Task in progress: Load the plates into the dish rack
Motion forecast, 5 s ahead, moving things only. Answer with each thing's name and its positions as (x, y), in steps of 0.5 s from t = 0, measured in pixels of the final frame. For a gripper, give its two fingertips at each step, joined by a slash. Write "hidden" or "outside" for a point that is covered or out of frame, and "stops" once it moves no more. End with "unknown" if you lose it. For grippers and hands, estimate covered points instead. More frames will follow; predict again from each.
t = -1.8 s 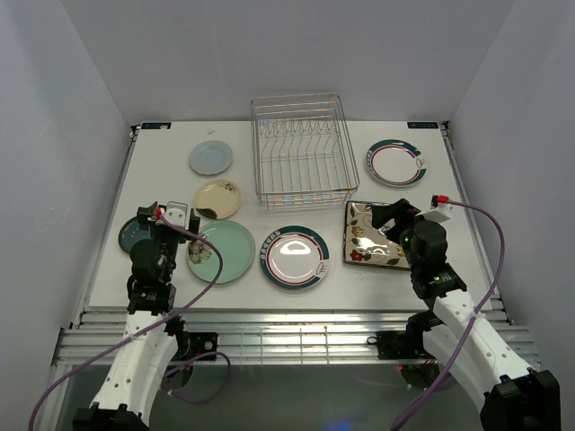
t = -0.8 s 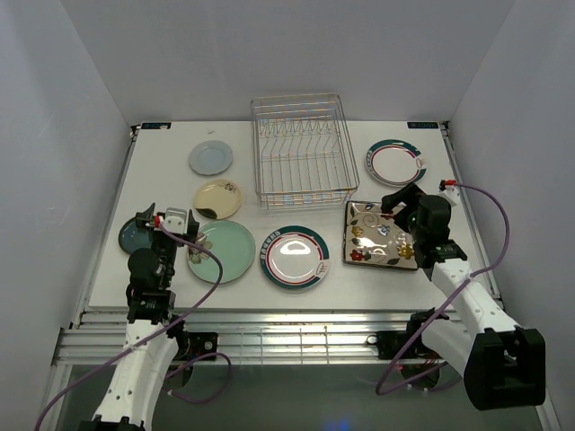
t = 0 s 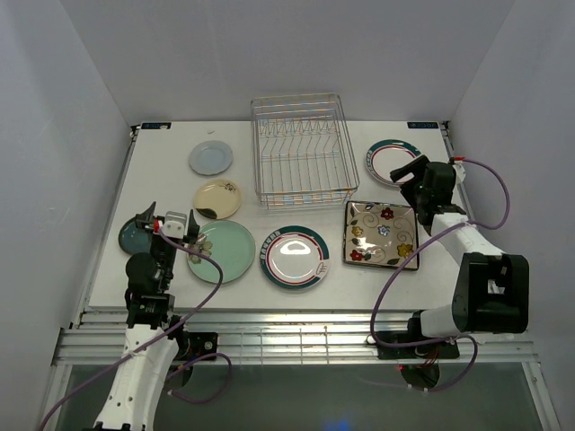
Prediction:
white round plate with green and red rim: (395, 163) (395, 163) (395, 163) (395, 163) (395, 163) (394, 161) (392, 160) (403, 143) (415, 118) (418, 113) (409, 101)
robot's right gripper: (393, 172)/(408, 192) (399, 171)/(412, 190) (401, 175)/(414, 195) (406, 170)/(417, 188) (406, 170)/(413, 185) (405, 175)/(407, 181) (407, 177)/(407, 177) (420, 161)/(420, 161) (432, 142)/(432, 142) (436, 138)/(436, 138) (431, 123)/(431, 124)

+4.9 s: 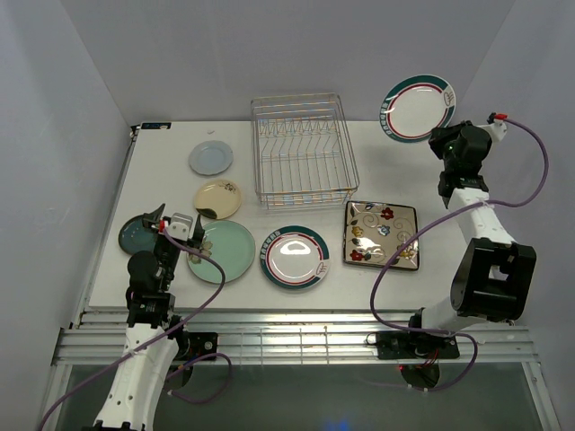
white round plate with green and red rim: (418, 109) (387, 80) (367, 99) (356, 97) hidden hidden hidden hidden hidden hidden hidden
robot's left gripper: (166, 203)/(199, 214) (174, 205)/(205, 216) stops
robot's right gripper: (435, 130)/(435, 130) (409, 98)/(409, 98) (387, 110)/(387, 110) (374, 100)/(375, 100) (370, 100)/(370, 100) (355, 99)/(355, 99) (348, 103)/(349, 103) (341, 112)/(341, 112) (341, 116)/(341, 116) (341, 122)/(341, 122) (342, 127)/(347, 127)

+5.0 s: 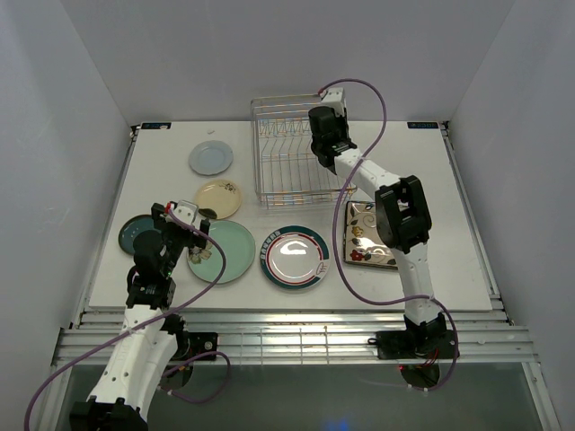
robot's right gripper: (342, 127)/(347, 127) (342, 125)/(353, 125) (344, 123)/(360, 124) (347, 133)/(369, 136) (350, 153)/(379, 158) (357, 173)/(383, 184) (364, 202)/(385, 221) (374, 237)/(390, 260) (374, 249)/(389, 272) (369, 246)/(380, 270) (373, 242)/(378, 268)

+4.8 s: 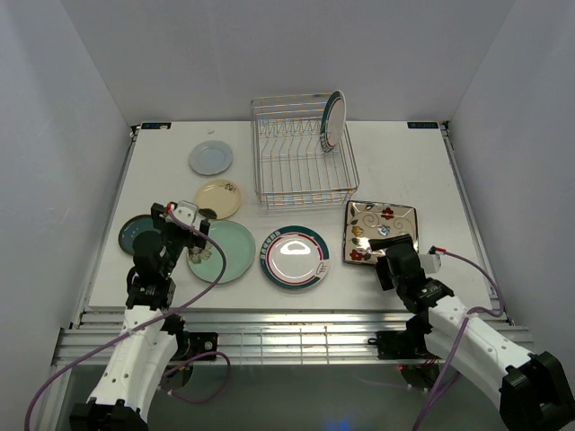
square floral plate: (381, 234) (381, 234) (382, 232) (383, 232) (386, 234) (391, 235) (393, 234) (394, 231) (389, 231) (385, 232) (380, 230)
robot's left gripper: (177, 205)/(207, 217) (177, 205)/(207, 217) (177, 205)/(207, 217) (177, 205)/(207, 217) (177, 205)/(207, 217) (177, 205)/(207, 217) (177, 205)/(207, 217) (177, 205)/(207, 217) (190, 208)/(217, 225) (221, 207)/(237, 236) (269, 220)/(276, 252)
robot's right gripper: (370, 242)/(377, 268) (376, 244)/(380, 268) (381, 247)/(382, 265) (387, 258)/(387, 262) (390, 260)/(390, 263) (400, 261)/(400, 264) (404, 257)/(405, 259) (405, 252)/(405, 254) (404, 248)/(404, 250) (403, 246)/(403, 247) (400, 244)/(400, 244)

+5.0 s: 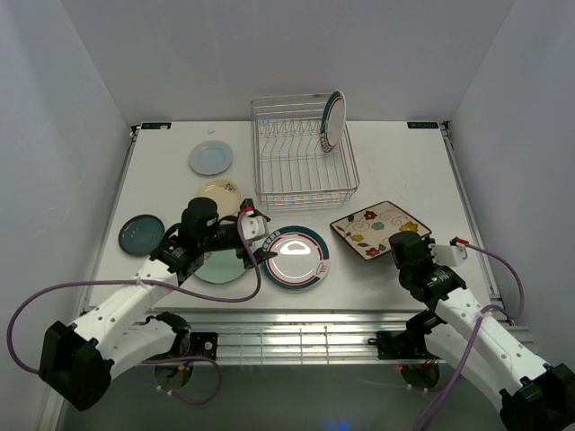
square floral plate: (380, 230) (376, 231) (374, 231) (373, 231) (373, 231) (373, 231) (373, 230) (372, 226) stops
robot's left gripper: (270, 220)/(277, 252) (304, 220)/(308, 252) (331, 229)/(330, 260) (351, 236)/(348, 261) (358, 239)/(356, 256) (359, 248)/(358, 253) (360, 247)/(359, 252) (359, 244)/(359, 247) stops
robot's right gripper: (400, 243)/(400, 244) (397, 241)/(397, 241) (394, 239)/(394, 239) (394, 238)/(394, 239) (394, 238)/(394, 238) (395, 236)/(395, 237) (396, 236)/(396, 236) (389, 230)/(392, 236) (380, 228)/(385, 238) (379, 231)/(382, 238) (382, 233)/(383, 235)

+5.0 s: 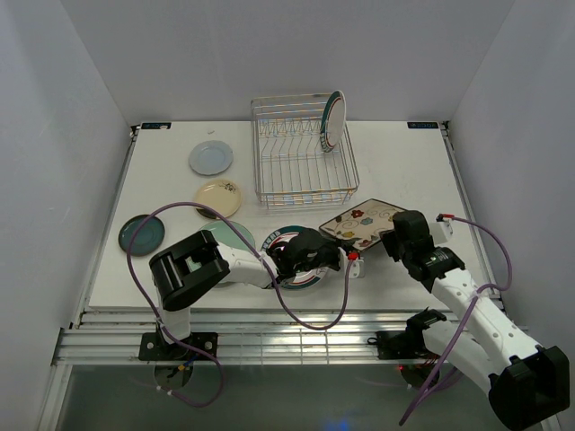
square floral plate: (368, 224) (370, 226) (373, 228) (377, 230) (385, 230) (393, 226) (401, 218) (402, 208) (390, 196) (374, 185) (359, 182)
robot's left gripper: (355, 242)/(355, 245) (356, 243)/(356, 246) (355, 231)/(358, 253) (355, 228)/(358, 255) (355, 227)/(358, 257) (353, 224)/(357, 256) (346, 216)/(353, 249) (342, 212)/(350, 245) (354, 199)/(363, 233) (356, 196)/(364, 229) (357, 202)/(361, 220)
robot's right gripper: (382, 233)/(383, 235) (383, 235)/(384, 236) (386, 238)/(387, 239) (391, 239)/(391, 240) (398, 239)/(398, 240) (405, 236)/(406, 237) (414, 225)/(414, 226) (416, 216)/(417, 217) (405, 202)/(406, 203) (393, 189)/(393, 190) (380, 185)/(380, 185)

